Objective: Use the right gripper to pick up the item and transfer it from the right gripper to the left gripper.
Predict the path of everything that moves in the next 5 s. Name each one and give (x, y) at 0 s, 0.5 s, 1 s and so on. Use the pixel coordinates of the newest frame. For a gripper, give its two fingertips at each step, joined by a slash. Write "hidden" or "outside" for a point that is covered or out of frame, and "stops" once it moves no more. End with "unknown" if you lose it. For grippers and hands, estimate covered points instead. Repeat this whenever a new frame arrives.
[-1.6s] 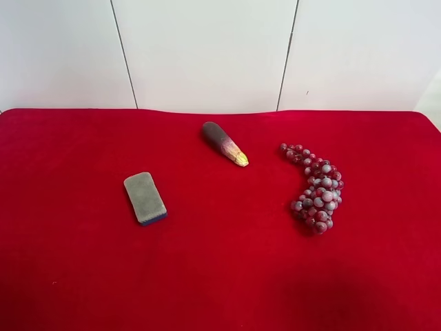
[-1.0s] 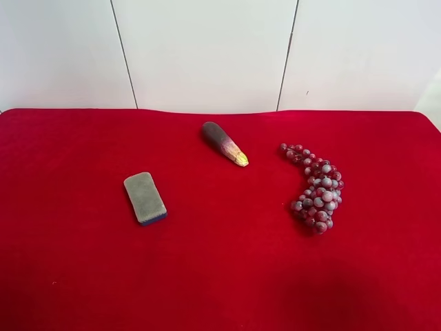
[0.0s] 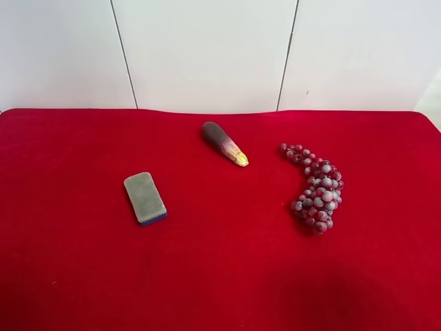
bunch of red grapes: (318, 189) (318, 189) (318, 189) (318, 189) (318, 189) (318, 189) (318, 189) (317, 188) (316, 186) (313, 184) (311, 183)
right gripper: outside outside outside (354, 173)/(417, 184) (314, 180)/(370, 190) (304, 196)/(356, 206) (301, 205)/(350, 216) (305, 203)/(340, 211) (311, 199)/(321, 202) (308, 198)/(318, 201) (305, 197)/(315, 200)

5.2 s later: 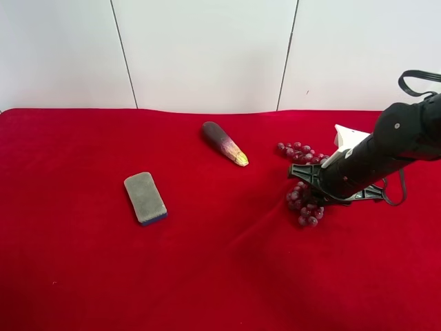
bunch of red grapes: (309, 182) (302, 166) (270, 142) (228, 116) (199, 89) (175, 69) (159, 61) (156, 66) (157, 79) (157, 79) (157, 74)
right gripper: (303, 197)/(314, 200) (300, 165)/(309, 168) (265, 136)/(274, 139) (225, 102)/(233, 106) (192, 73)/(198, 78) (164, 50)/(170, 57) (149, 39)/(153, 48) (145, 43)/(150, 52) (145, 54)/(150, 64) (145, 54)/(150, 64) (144, 48)/(150, 58)

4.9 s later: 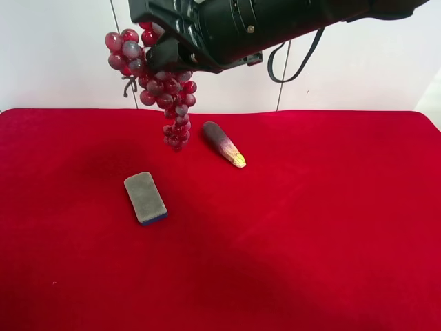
bunch of red grapes: (156, 79) (160, 48) (151, 68) (151, 91) (154, 101) stops
left gripper: outside outside outside outside outside outside outside (44, 156)/(4, 136) (59, 160)/(16, 139) (75, 165)/(27, 143) (139, 168)/(87, 146)
right gripper: (145, 54)/(150, 63) (143, 18)/(147, 26) (136, 42)/(138, 52) (138, 69)/(140, 79) (141, 80)/(145, 91) stops

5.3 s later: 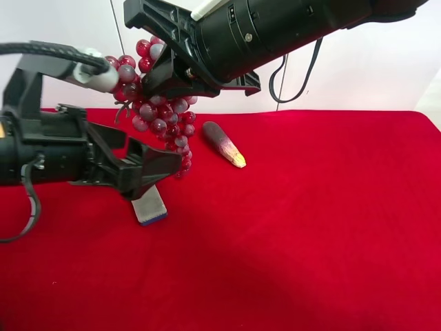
bunch of red grapes: (154, 101) (155, 101) (162, 98) (159, 95) (158, 91) (157, 88) (154, 83) (145, 68) (142, 59) (146, 49) (139, 45)
left gripper: (181, 162)/(126, 139) (211, 161)/(153, 137) (220, 143)/(164, 122) (205, 131)/(152, 112) (198, 125)/(146, 107) (197, 120)/(145, 105) (195, 117)/(143, 103) (185, 109)/(135, 97) (185, 107)/(135, 96) (189, 125)/(139, 114) (188, 122)/(138, 112)
right gripper: (141, 80)/(145, 90) (142, 80)/(145, 90) (147, 76)/(150, 86) (147, 74)/(151, 84) (146, 72)/(149, 82) (144, 68)/(147, 78) (137, 63)/(140, 73) (117, 54)/(119, 65) (113, 43)/(116, 54) (118, 28)/(120, 39) (111, 19)/(113, 30)

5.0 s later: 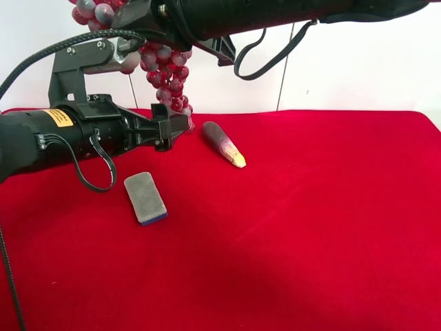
bunch of red grapes: (139, 45) (136, 38) (131, 36) (130, 35) (128, 38) (132, 44) (137, 52) (142, 52) (157, 86) (170, 110) (172, 135)
left gripper: (188, 122)/(138, 112) (187, 110)/(137, 102) (189, 95)/(138, 90) (184, 85)/(141, 83) (168, 93)/(155, 89) (171, 102)/(158, 97) (172, 113)/(158, 108) (172, 113)/(158, 108) (172, 112)/(158, 107) (173, 119)/(160, 113) (174, 132)/(162, 124)
right gripper: (111, 19)/(113, 30) (99, 7)/(101, 18) (93, 0)/(95, 11) (90, 0)/(92, 9) (90, 0)/(92, 9) (95, 1)/(97, 12) (103, 4)/(105, 15) (109, 1)/(111, 18) (120, 0)/(134, 36) (129, 0)/(137, 19) (163, 0)/(167, 10)

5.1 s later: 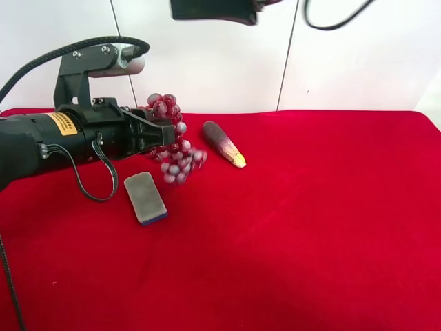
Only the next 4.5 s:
bunch of red grapes: (172, 139) (173, 138) (172, 141) (171, 150) (171, 150) (170, 153) (164, 156) (155, 162) (155, 156) (146, 116)
left gripper: (174, 134)/(162, 126) (174, 139)/(164, 131) (174, 145)/(165, 135) (174, 150)/(165, 140) (174, 151)/(165, 141) (174, 151)/(164, 142) (169, 152)/(160, 143) (158, 155)/(149, 147) (154, 145)/(146, 138) (147, 89)/(139, 86)
right gripper: (170, 0)/(172, 8) (300, 59)/(273, 96) (378, 94)/(333, 148) outside outside outside outside outside outside outside

